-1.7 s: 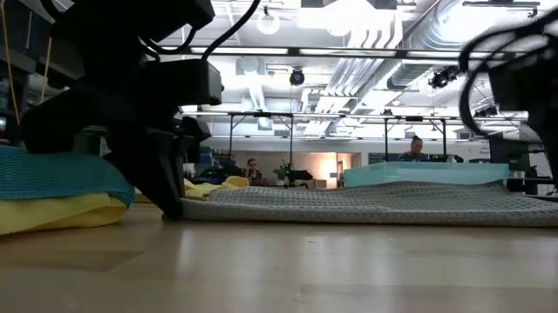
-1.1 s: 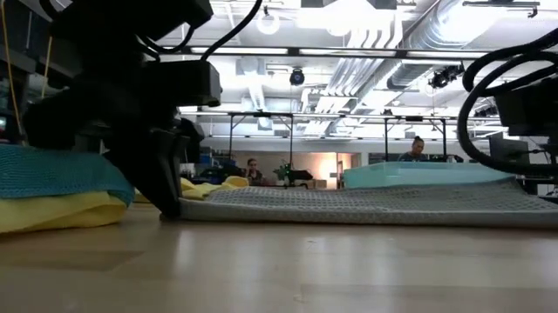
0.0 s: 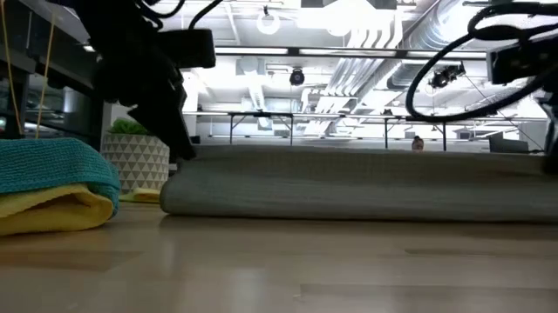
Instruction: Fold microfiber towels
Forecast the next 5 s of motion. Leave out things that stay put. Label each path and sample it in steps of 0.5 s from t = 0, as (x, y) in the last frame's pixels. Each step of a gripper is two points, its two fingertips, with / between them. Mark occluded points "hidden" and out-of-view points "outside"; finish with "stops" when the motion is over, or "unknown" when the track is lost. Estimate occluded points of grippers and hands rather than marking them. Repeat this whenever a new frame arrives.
grey waffle towel: (364, 183) (356, 189) (359, 200) (357, 203) (357, 203) (357, 203) (356, 203) (351, 201) stops
robot's left gripper: (187, 139)/(187, 139) (184, 154)/(184, 154) (176, 160)/(176, 163) (205, 139)/(201, 143) (216, 136)/(213, 139) (238, 117)/(236, 117) (237, 117)/(236, 117) (234, 120)/(233, 121) (217, 133)/(215, 136) (217, 133)/(215, 136) (230, 108)/(224, 109)
robot's right gripper: (551, 172)/(551, 172) (525, 177)/(525, 177) (499, 173)/(499, 168) (521, 164)/(509, 145) (554, 158)/outside (508, 183)/(520, 189) (497, 185)/(498, 186) (474, 169)/(474, 170) (466, 171)/(469, 172) (464, 156)/(476, 160) (445, 115)/(445, 125)

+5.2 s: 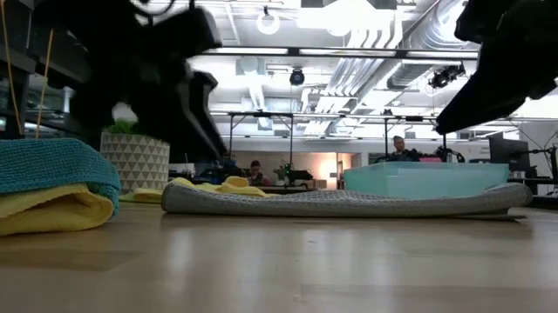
grey waffle towel: (347, 203) (347, 203) (349, 203) (349, 204) (349, 204) (350, 204) (351, 204) (352, 205) (352, 203) (349, 193) (344, 183)
robot's left gripper: (221, 140)/(214, 145) (194, 167)/(182, 177) (186, 191)/(171, 202) (194, 178)/(193, 179) (191, 178)/(191, 178) (191, 177)/(191, 178) (190, 178)/(190, 178) (191, 177)/(191, 177) (188, 179)/(188, 179) (194, 165)/(193, 165) (190, 150)/(190, 151)
robot's right gripper: (434, 123)/(433, 130) (432, 126)/(430, 134) (429, 121)/(428, 131) (476, 178)/(467, 175) (505, 224)/(482, 206) (503, 196)/(486, 184) (519, 204)/(498, 193) (536, 224)/(508, 210) (519, 214)/(513, 210) (484, 158)/(484, 157) (476, 128)/(476, 128)

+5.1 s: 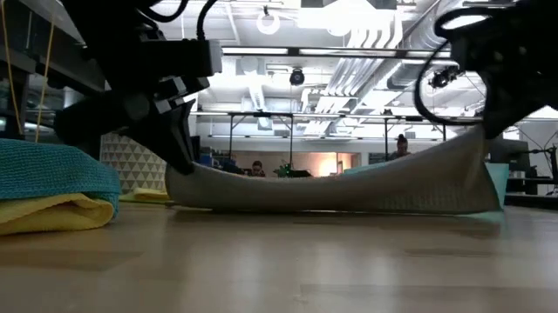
grey waffle towel: (344, 184) (344, 186) (349, 195) (352, 200) (345, 198) (337, 195) (339, 196) (344, 198) (349, 201) (331, 204) (323, 203)
robot's left gripper: (189, 150)/(189, 150) (180, 157)/(176, 159) (198, 122)/(183, 126) (332, 124)/(332, 127) (288, 198)/(288, 198) (262, 194)/(262, 194) (259, 195)/(259, 195) (266, 189)/(266, 189) (307, 148)/(307, 148) (246, 183)/(246, 183) (274, 147)/(274, 147)
robot's right gripper: (485, 135)/(485, 135) (494, 137)/(494, 137) (496, 142)/(496, 142) (492, 147)/(492, 147) (495, 154)/(495, 154) (493, 147)/(493, 147) outside/(555, 133) outside outside/(554, 206) outside/(554, 189) (548, 203)/(531, 190)

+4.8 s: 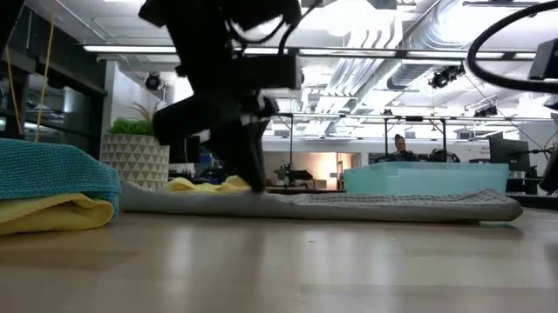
robot's left gripper: (261, 165)/(261, 165) (258, 152)/(258, 152) (228, 158)/(224, 160) (246, 101)/(240, 100) (266, 37)/(263, 26) (258, 9)/outside (206, 18)/(200, 6) (205, 19)/(199, 7) (203, 16)/(197, 4) (206, 24)/(203, 14) (208, 63)/(202, 57)
robot's right gripper: outside/(543, 189) (551, 206)/(533, 192) outside/(549, 197) outside (532, 157)/(520, 151) (439, 54)/(443, 56) (407, 132)/(418, 131) (322, 88)/(324, 92) (400, 77)/(399, 88) (368, 56)/(367, 67) (361, 50)/(360, 61)

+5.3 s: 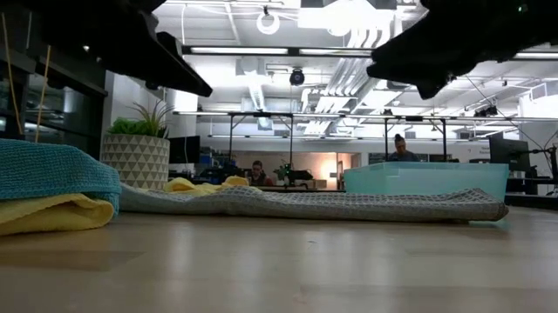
grey waffle towel: (305, 204) (305, 204) (305, 204) (305, 204) (305, 204) (309, 205) (319, 202) (331, 194) (342, 187) (325, 186) (302, 193)
teal folded towel: (42, 173) (42, 173) (42, 173) (42, 173) (42, 173) (42, 173) (46, 174) (53, 175) (60, 177) (64, 178) (66, 178)
yellow folded towel: (44, 214) (44, 214) (44, 214) (44, 214) (44, 214) (44, 214) (47, 215) (51, 217) (56, 218) (59, 219) (62, 219)
robot's left gripper: (209, 73)/(199, 67) (198, 89)/(188, 87) (195, 93)/(186, 92) (195, 93)/(186, 92) (166, 113)/(157, 117) (146, 124)/(139, 132) (150, 122)/(144, 129) (172, 139)/(165, 147) (191, 192)/(191, 193) (199, 191)/(199, 191) (201, 190)/(200, 190)
robot's right gripper: (370, 60)/(367, 73) (462, 115)/(469, 126) (495, 185)/(512, 194) (467, 183)/(501, 201) (440, 200)/(480, 220) (450, 206)/(464, 213) (515, 169)/(516, 169) (446, 100)/(446, 100) (366, 93)/(366, 93) (293, 120)/(293, 120) (263, 147)/(263, 147)

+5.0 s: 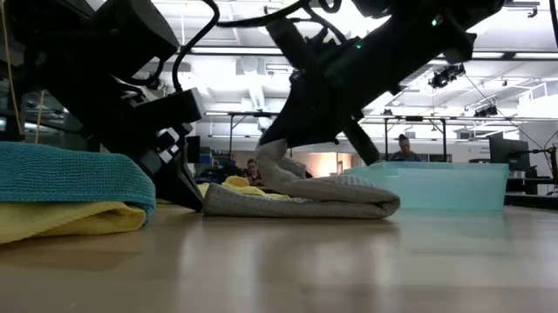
grey waffle towel: (302, 193) (300, 194) (298, 197) (297, 199) (297, 199) (298, 199) (300, 199) (300, 199) (300, 199) (295, 200) (288, 199)
robot's left gripper: (201, 190)/(200, 190) (201, 189)/(201, 190) (200, 186)/(200, 186) (221, 83)/(221, 83) (277, 137)/(277, 142) (275, 153)/(273, 165) (263, 143)/(264, 155) (228, 105)/(229, 112) (182, 67)/(182, 63) stops
robot's right gripper: (263, 147)/(263, 147) (256, 141)/(261, 147) (253, 92)/(270, 108) (364, 121)/(374, 119) (377, 97)/(392, 95) (376, 96)/(390, 95) (374, 95)/(389, 94) (377, 110)/(394, 113) (368, 162)/(387, 168) (354, 196)/(377, 205) (345, 217)/(366, 223)

